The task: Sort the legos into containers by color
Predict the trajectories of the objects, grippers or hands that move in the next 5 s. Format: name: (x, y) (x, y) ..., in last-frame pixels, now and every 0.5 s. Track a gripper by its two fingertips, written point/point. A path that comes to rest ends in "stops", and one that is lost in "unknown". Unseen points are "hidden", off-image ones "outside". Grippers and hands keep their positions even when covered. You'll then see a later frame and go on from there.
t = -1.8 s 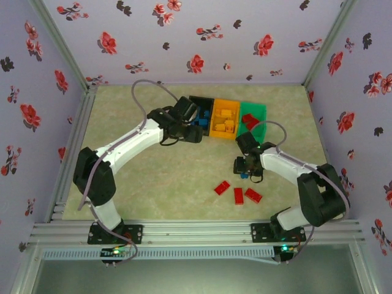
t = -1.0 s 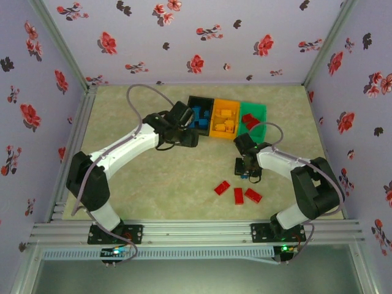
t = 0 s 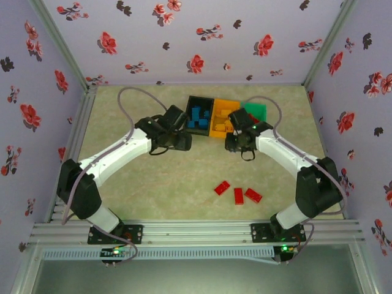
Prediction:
blue lego brick: hidden hidden (203, 107) (203, 114) (203, 116) (203, 116) (201, 117) (190, 123) (180, 128) hidden (178, 129)
black bin: (199, 116) (199, 116) (199, 116) (199, 116) (199, 116) (199, 116) (197, 117) (186, 123) (175, 129) stops
yellow bin: (225, 119) (225, 119) (225, 119) (225, 119) (225, 119) (225, 119) (223, 120) (212, 124) (202, 128) stops
green bin: (252, 123) (252, 123) (252, 123) (252, 123) (252, 123) (252, 123) (250, 123) (240, 125) (230, 128) stops
robot's left gripper: (171, 141)/(186, 143) (168, 145)/(183, 145) (166, 146)/(181, 146) (165, 148)/(180, 149) (165, 148)/(180, 149) (164, 149)/(180, 150) (163, 149)/(179, 150) (163, 149)/(179, 150) (162, 150)/(177, 150) (169, 152)/(184, 155) (196, 169)/(209, 176)
robot's right gripper: (230, 146)/(236, 146) (214, 109)/(220, 109) (200, 99)/(206, 100) (197, 104)/(211, 105) (228, 103)/(243, 104) (234, 112)/(246, 113) (235, 120)/(241, 120) (228, 121)/(232, 122) (212, 128)/(217, 128) (221, 117)/(233, 119) (251, 154)/(265, 158)

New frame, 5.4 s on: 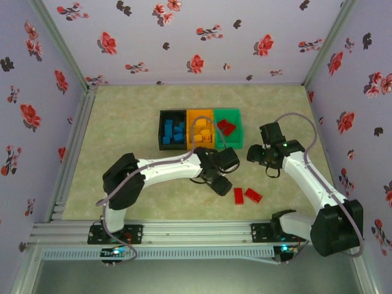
red lego brick: hidden hidden hidden (219, 185) hidden (227, 130) (228, 135) stops
robot's left gripper: (212, 179)/(224, 189) (214, 183)/(225, 193) (217, 185)/(224, 192) (208, 172)/(214, 176) (209, 128)/(215, 132) (218, 121)/(228, 125) (208, 120)/(221, 125) (177, 141)/(191, 145) (174, 143)/(187, 147) stops
robot's right gripper: (252, 156)/(266, 161) (252, 157)/(266, 161) (253, 159)/(267, 163) (254, 159)/(268, 163) (254, 159)/(269, 163) (255, 158)/(270, 163) (255, 159)/(269, 163) (241, 178)/(254, 180) (233, 188)/(246, 189) (231, 193)/(243, 193) (231, 194)/(241, 194)

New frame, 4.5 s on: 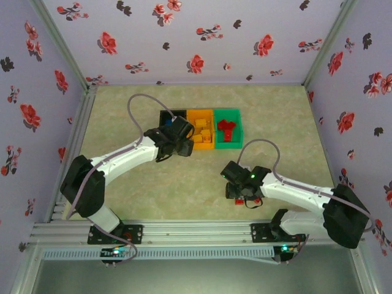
red lego brick: (238, 196) (237, 196) (236, 195) (234, 170) (230, 139) (227, 124) stops
robot's left gripper: (174, 143)/(187, 146) (174, 143)/(187, 146) (172, 143)/(186, 146) (169, 146)/(183, 148) (170, 149)/(184, 152) (174, 153)/(188, 158) (204, 165)/(216, 173) (237, 184)/(249, 195) (243, 188)/(257, 201) (243, 189)/(260, 202) (246, 189)/(263, 202)
robot's right gripper: (231, 193)/(243, 194) (231, 194)/(241, 194) (232, 194)/(239, 194) (230, 170)/(236, 170) (229, 127)/(234, 128) (223, 123)/(234, 123) (242, 131)/(253, 134) (252, 134)/(265, 139) stops

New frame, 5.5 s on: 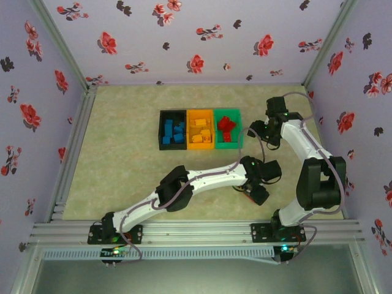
red lego brick: (252, 196) (248, 195) hidden hidden hidden hidden (231, 137) stops
robot's left gripper: (245, 189)/(258, 199) (242, 189)/(253, 198) (232, 176)/(244, 184) (220, 141)/(232, 148) (223, 120)/(234, 126) (222, 118)/(239, 128) (194, 103)/(215, 113) (158, 106)/(181, 115) (104, 110)/(131, 110) (87, 133)/(111, 127) (95, 145)/(116, 138)
robot's right gripper: (252, 134)/(266, 140) (252, 134)/(266, 140) (252, 134)/(266, 140) (255, 134)/(269, 140) (256, 138)/(271, 144) (257, 141)/(271, 147) (256, 141)/(270, 147) (254, 135)/(273, 143) (257, 121)/(278, 129) (265, 123)/(287, 131) (276, 131)/(298, 139)

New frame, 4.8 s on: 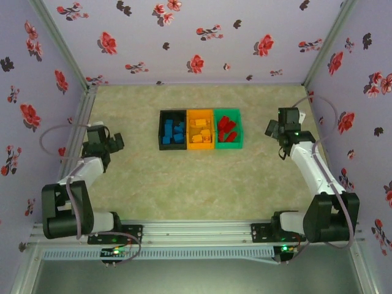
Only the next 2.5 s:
robot's left gripper: (94, 144)/(115, 138) (99, 143)/(119, 137) (105, 139)/(125, 136) stops
robot's right gripper: (275, 129)/(297, 137) (274, 131)/(296, 138) (267, 134)/(288, 140) (263, 134)/(283, 138) stops

